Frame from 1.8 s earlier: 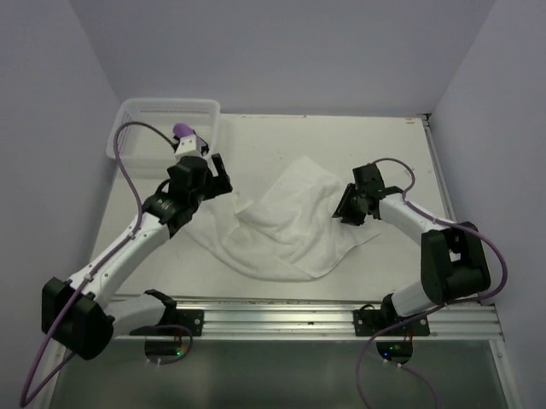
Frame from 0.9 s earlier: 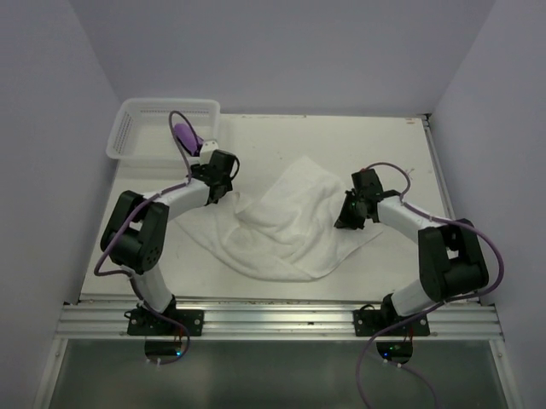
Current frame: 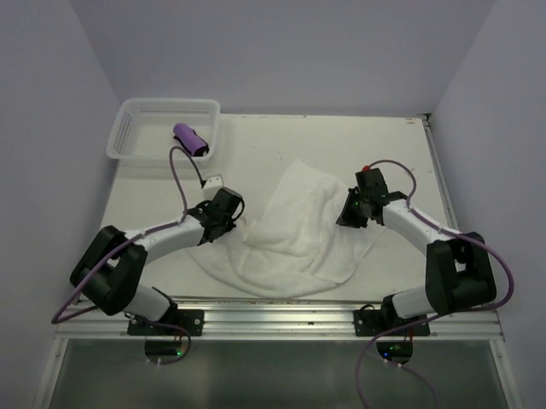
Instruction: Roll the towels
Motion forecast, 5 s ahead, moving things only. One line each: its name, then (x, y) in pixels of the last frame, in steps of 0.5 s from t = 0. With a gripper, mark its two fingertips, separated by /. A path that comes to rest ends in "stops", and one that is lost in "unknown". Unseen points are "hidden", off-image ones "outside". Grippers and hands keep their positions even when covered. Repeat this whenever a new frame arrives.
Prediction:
white towel: (288, 239) (286, 242) (286, 242) (286, 242) (286, 242) (280, 235) (273, 228) (272, 228) stops
robot's left gripper: (221, 221)/(224, 221) (200, 216)/(223, 209) (192, 210)/(208, 206) (195, 212)/(208, 209) (199, 210)/(199, 210) (180, 183)/(180, 183) (171, 179)/(171, 179) (166, 188)/(173, 183) (191, 202)/(206, 195) (204, 196)/(220, 191) (205, 197)/(218, 193)
robot's right gripper: (337, 222)/(340, 223) (337, 222)/(341, 224) (338, 223)/(341, 224) (340, 223)/(343, 225) (345, 224)/(350, 226) (376, 223)/(385, 230) (377, 231)/(387, 238) (381, 233)/(382, 234) (380, 231)/(380, 232) (376, 226)/(376, 226) (372, 221)/(373, 221)

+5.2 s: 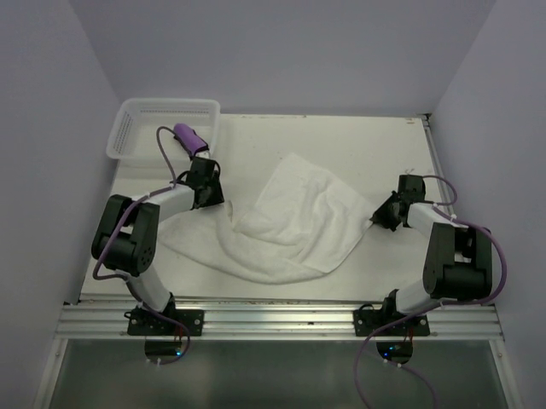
white towel: (269, 226) (269, 226) (272, 221) (260, 190) (259, 191) (263, 210) (266, 225) (268, 217) (269, 187) (266, 168) (266, 177)
robot's left gripper: (209, 201)/(220, 199) (208, 201)/(208, 201) (185, 173)/(185, 173) (134, 152)/(134, 152) (109, 122)/(109, 122) (93, 135)/(93, 135) (77, 162)/(77, 162) (91, 155)/(91, 155) (119, 131)/(119, 131) (121, 128)/(121, 128) (113, 140)/(113, 140)
robot's right gripper: (372, 221)/(373, 221) (373, 221)/(373, 221) (382, 222)/(383, 222) (402, 181)/(403, 181) (429, 155)/(430, 155) (437, 173)/(438, 173) (446, 182)/(446, 182) (430, 163)/(431, 163) (403, 130)/(404, 131) (403, 128)/(403, 128) (414, 137)/(415, 137)

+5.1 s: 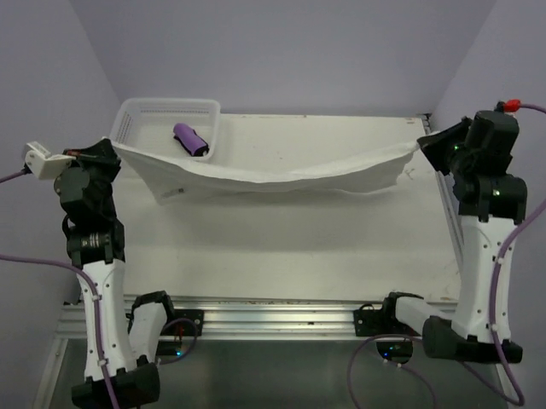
white towel: (266, 178) (256, 214) (270, 214) (270, 207) stops
robot's left gripper: (105, 140)/(105, 140) (63, 143)/(63, 143) (128, 153)/(128, 153) (137, 159)/(137, 159) (137, 184)/(137, 184) (139, 198)/(139, 198) (145, 214)/(145, 214) (145, 223)/(149, 216) (130, 201)/(141, 183) (149, 189)/(163, 174) (158, 189)/(175, 176)
robot's right gripper: (423, 141)/(424, 141) (434, 151)/(434, 151) (397, 152)/(397, 153) (386, 162)/(386, 162) (385, 188)/(385, 189) (387, 201)/(388, 201) (384, 221)/(384, 221) (381, 219)/(387, 225) (387, 207)/(395, 214) (381, 184)/(388, 189) (382, 184)/(387, 187)

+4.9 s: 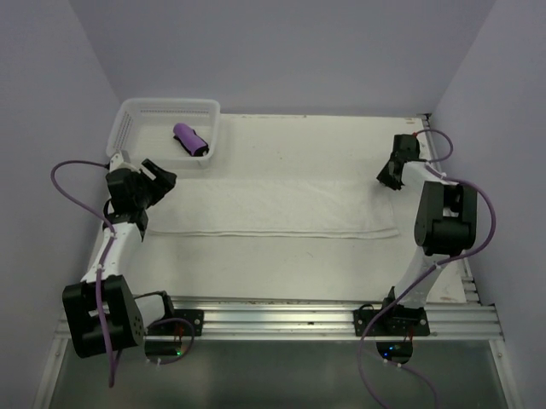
white towel: (271, 208) (271, 208) (271, 208) (271, 208) (271, 208) (289, 212) (305, 216) (296, 216) (284, 215) (274, 212) (265, 210)
robot's left gripper: (158, 189)/(174, 175) (160, 186)/(177, 173) (175, 177)/(199, 168) (187, 181)/(211, 176) (188, 181)/(213, 176) (189, 181)/(214, 177) (195, 182)/(220, 180) (187, 181)/(213, 178) (187, 182)/(213, 178) (185, 182)/(212, 178) (178, 179)/(205, 174)
robot's right gripper: (383, 181)/(387, 184) (381, 180)/(393, 187) (393, 196)/(408, 205) (391, 222)/(407, 230) (390, 228)/(400, 235) (404, 231)/(407, 233) (432, 228)/(434, 230) (409, 201)/(410, 203) (385, 176)/(387, 177) (340, 165)/(342, 165) (284, 167)/(286, 167)

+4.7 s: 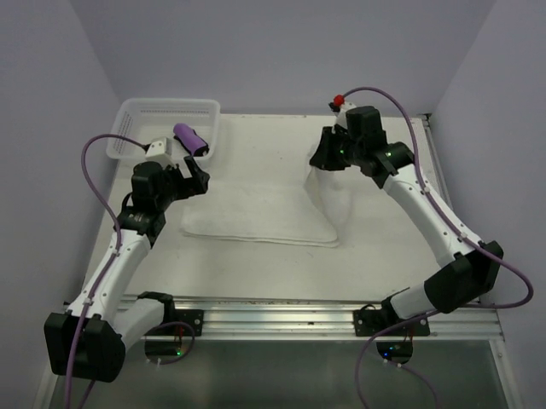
white towel: (270, 210) (261, 209) (253, 207) (250, 211) (243, 206) (240, 213) stops
robot's left gripper: (180, 180)/(207, 175) (178, 181)/(205, 176) (172, 183)/(200, 177) (168, 184)/(196, 176) (167, 183)/(195, 175) (166, 184)/(195, 176) (158, 188)/(188, 178) (162, 188)/(190, 179) (172, 194)/(200, 186) (167, 186)/(194, 178) (179, 184)/(198, 179)
robot's right gripper: (312, 162)/(315, 161) (263, 174)/(266, 173) (234, 164)/(237, 163) (218, 186)/(220, 185) (200, 169)/(202, 168) (190, 192)/(192, 192) (183, 198)/(193, 195) (241, 179)/(247, 178) (300, 178)/(301, 178) (296, 193)/(296, 193) (296, 193)/(297, 193)

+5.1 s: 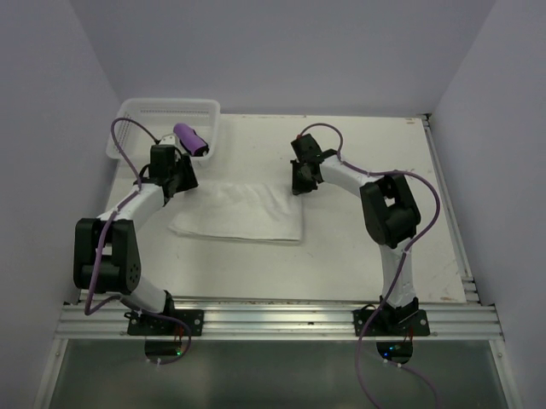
robot's left gripper: (182, 184)/(196, 180) (188, 184)/(190, 183) (185, 183)/(185, 183) (180, 186)/(180, 186) (179, 190)/(180, 190) (168, 179)/(184, 174) (194, 188)/(206, 184) (205, 203)/(213, 199) (200, 204)/(212, 198) (195, 183)/(214, 176) (195, 182)/(216, 177)
robot's right gripper: (296, 193)/(297, 193) (296, 192)/(297, 192) (297, 192)/(297, 192) (298, 192)/(299, 192) (298, 192)/(299, 192) (294, 189)/(303, 189) (299, 193)/(300, 193) (292, 231)/(294, 231) (290, 224)/(297, 224) (305, 234)/(316, 236) (300, 227)/(312, 233)

